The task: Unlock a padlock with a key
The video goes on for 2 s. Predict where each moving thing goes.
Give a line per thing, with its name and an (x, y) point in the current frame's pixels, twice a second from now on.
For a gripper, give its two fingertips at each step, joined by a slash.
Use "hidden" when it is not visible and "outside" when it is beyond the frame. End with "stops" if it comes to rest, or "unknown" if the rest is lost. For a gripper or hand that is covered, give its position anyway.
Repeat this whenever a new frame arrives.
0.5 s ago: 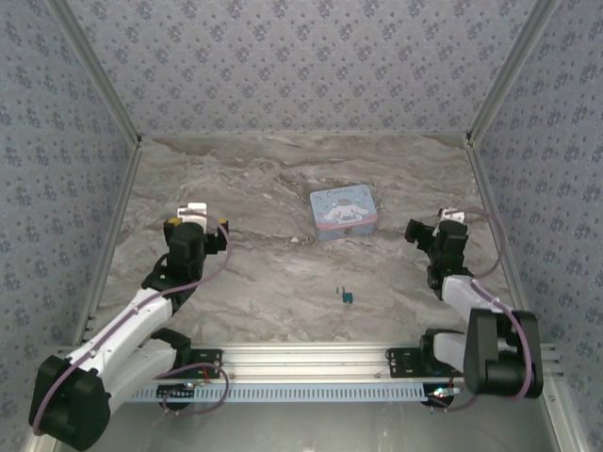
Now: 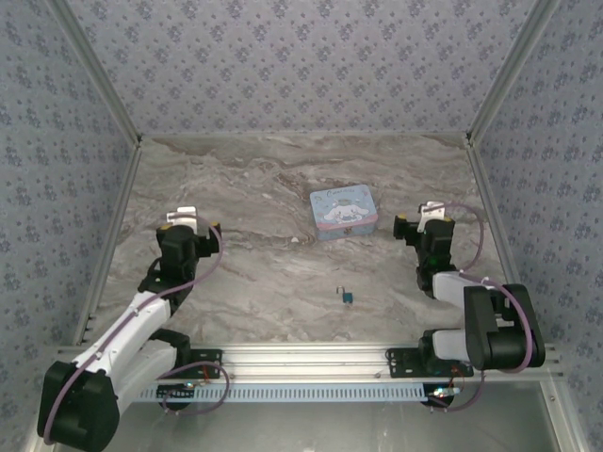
robot's left gripper: (170, 225)/(206, 221) (165, 222)/(201, 217) (177, 223)/(210, 222) (171, 215)/(203, 213) (167, 213)/(199, 209)

